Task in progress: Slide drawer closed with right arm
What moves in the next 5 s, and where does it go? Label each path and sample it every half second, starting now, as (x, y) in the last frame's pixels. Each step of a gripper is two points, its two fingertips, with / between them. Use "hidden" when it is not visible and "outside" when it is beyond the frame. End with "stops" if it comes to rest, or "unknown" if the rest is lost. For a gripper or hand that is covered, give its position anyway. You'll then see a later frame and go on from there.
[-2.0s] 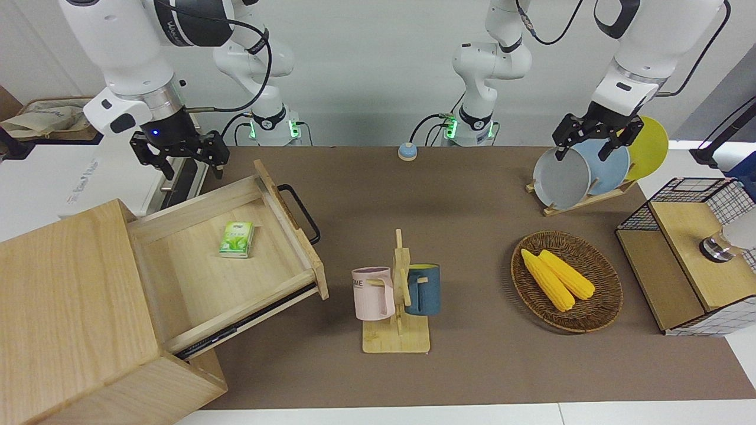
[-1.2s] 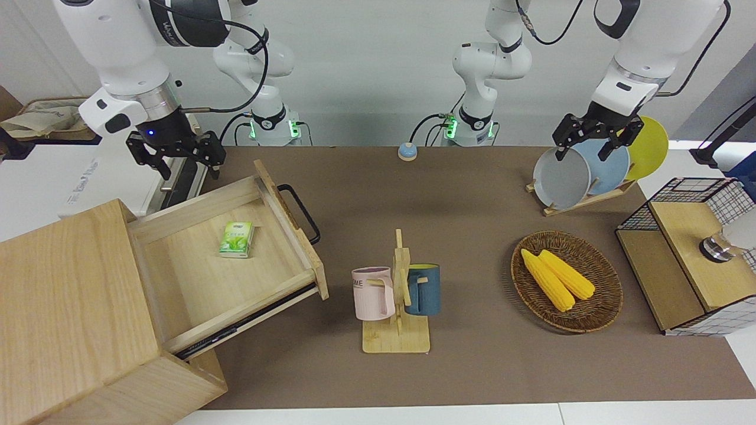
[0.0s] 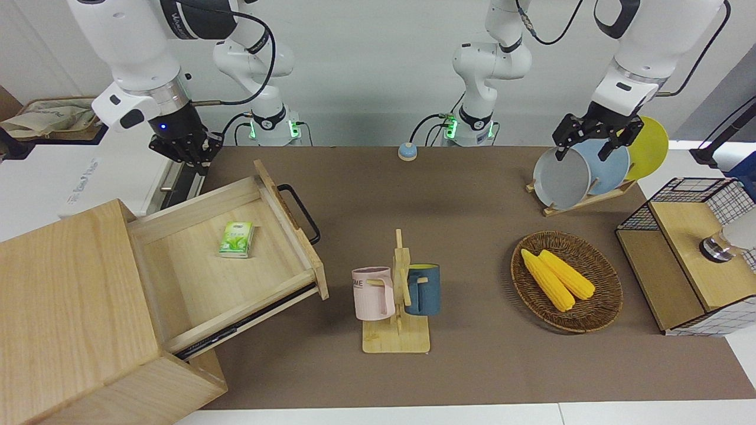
wooden drawer with black handle: (224, 260) (224, 260) (224, 260) (224, 260) (224, 260) (224, 260) (224, 260) (223, 260) (214, 264) (190, 275) (166, 286)
small green packet: (236, 240) (236, 240) (236, 240) (236, 240) (236, 240) (236, 240) (236, 240) (235, 240) (226, 244) (201, 254) (176, 265)
robot's right gripper: (204, 172)/(204, 172) (222, 150)/(223, 150) (262, 146)/(262, 146) (309, 154)/(309, 154) (331, 180)/(331, 180) (334, 202)/(334, 202) (336, 216)/(336, 216) (331, 226)/(331, 226) (315, 238)/(315, 238) (298, 253)/(298, 254) (269, 262)/(269, 262)

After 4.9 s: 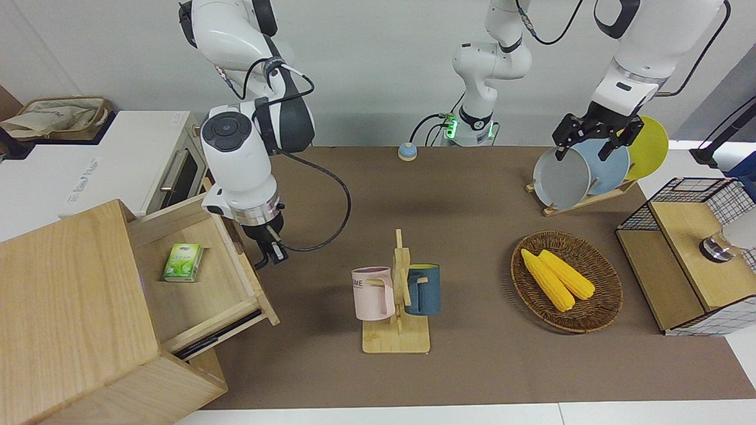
wooden drawer with black handle: (172, 283) (148, 295) (126, 304) (101, 316) (92, 321) stops
small green packet: (183, 262) (157, 273) (134, 283) hidden hidden hidden hidden hidden hidden hidden hidden
robot's right gripper: (278, 260)/(278, 260) (253, 265)/(253, 265) (229, 269)/(230, 270) (207, 273)/(207, 273) (197, 274)/(197, 274) (196, 273)/(196, 274) (196, 273)/(196, 273) (199, 273)/(199, 273) (240, 253)/(241, 253) (244, 202)/(245, 202) (206, 171)/(207, 171)

